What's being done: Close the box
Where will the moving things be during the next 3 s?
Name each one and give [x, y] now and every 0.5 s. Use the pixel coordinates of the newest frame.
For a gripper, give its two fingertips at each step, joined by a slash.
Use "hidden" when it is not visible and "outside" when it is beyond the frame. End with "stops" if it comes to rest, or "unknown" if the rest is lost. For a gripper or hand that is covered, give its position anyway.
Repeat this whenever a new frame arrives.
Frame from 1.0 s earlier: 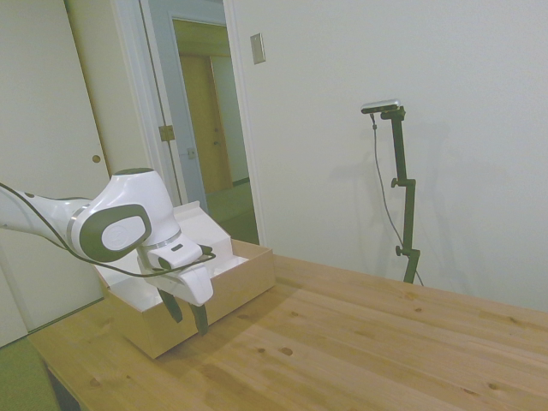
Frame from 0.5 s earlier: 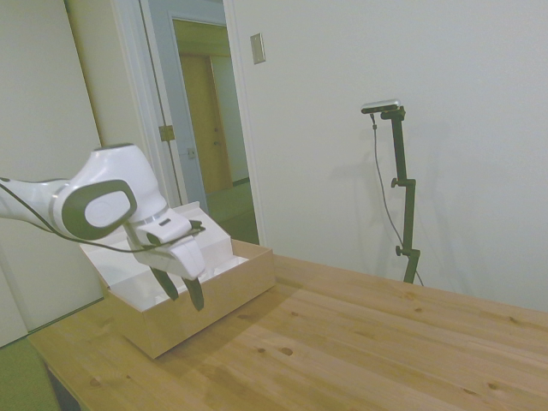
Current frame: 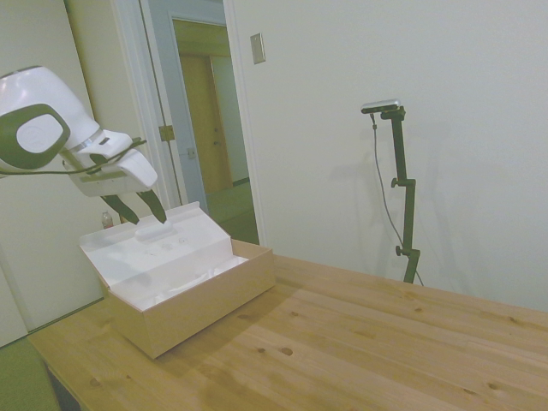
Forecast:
cardboard box with hinged lid: [177, 276] [177, 276] [177, 276] [177, 276] [178, 274] [182, 280] [187, 289]
gripper: [166, 221]/[141, 222] [136, 191]/[110, 199] [125, 198]/[100, 211] [126, 207]/[104, 222] [144, 213]/[124, 227] [195, 205]/[173, 219] [225, 251]/[195, 257]

